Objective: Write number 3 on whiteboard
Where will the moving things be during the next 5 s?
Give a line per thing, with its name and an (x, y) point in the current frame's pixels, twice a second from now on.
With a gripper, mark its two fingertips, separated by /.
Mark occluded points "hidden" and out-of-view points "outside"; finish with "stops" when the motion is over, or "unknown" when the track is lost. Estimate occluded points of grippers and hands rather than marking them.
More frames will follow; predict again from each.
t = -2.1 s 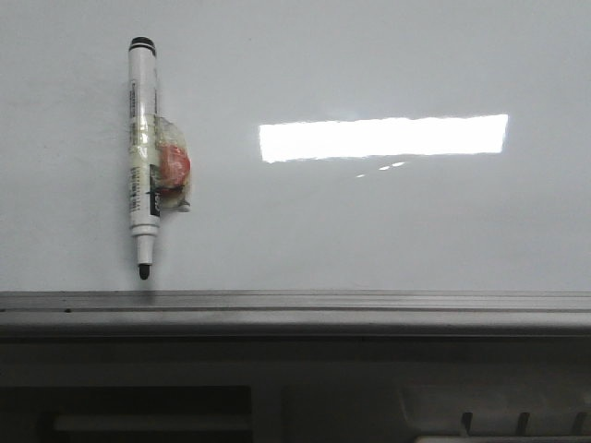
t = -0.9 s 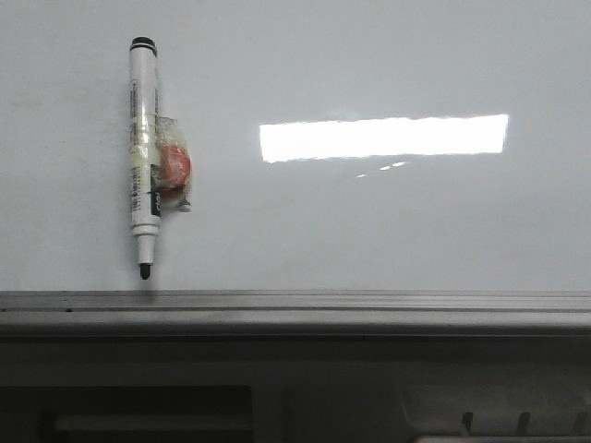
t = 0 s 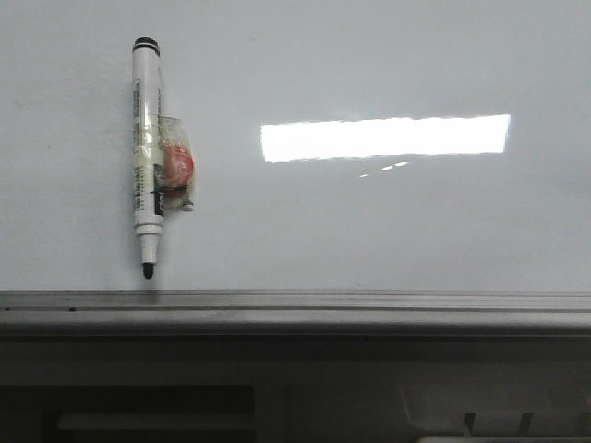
black whiteboard marker with taped red magnet: (148, 157) (148, 157) (151, 155) (135, 117) (88, 26) (75, 7) (78, 6) (69, 8) (51, 2) hidden (242, 9)
left gripper: outside (122, 138)/(61, 167) (146, 175)/(99, 192) (141, 170)/(110, 173) (70, 64)/(45, 64) (51, 42)/(27, 42) (55, 41)/(31, 41) (50, 44)/(26, 46) outside outside outside

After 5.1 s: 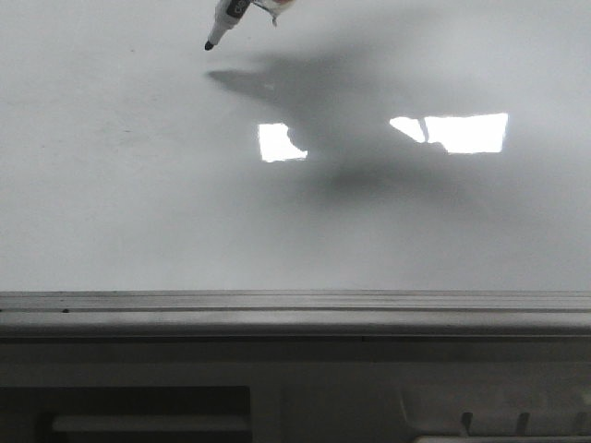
black whiteboard marker with taped red magnet: (242, 9) (297, 8) (299, 24) (317, 41) (317, 81) (259, 134) hidden hidden hidden hidden hidden
right gripper: outside outside outside outside (298, 36)/(335, 34) (229, 88)/(270, 85) outside outside outside outside outside

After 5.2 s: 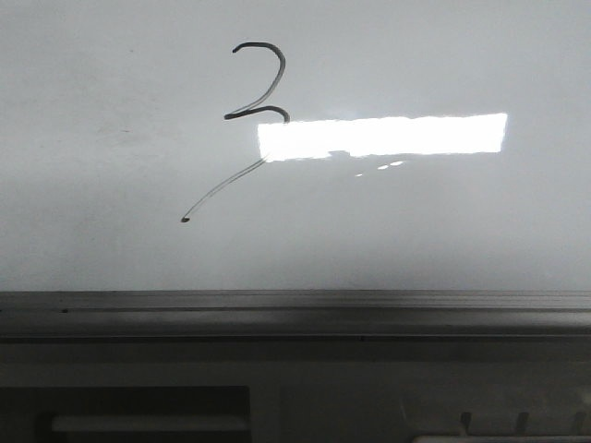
black whiteboard marker with taped red magnet: hidden hidden (115, 15) (127, 29) (146, 51) (156, 58) (155, 53) (137, 54) stops
left gripper: outside outside (130, 46)/(100, 54) (141, 69)/(111, 78) (161, 104)/(129, 112) (174, 116)/(141, 124) (192, 113)/(145, 127) (177, 53)/(85, 87) outside outside outside

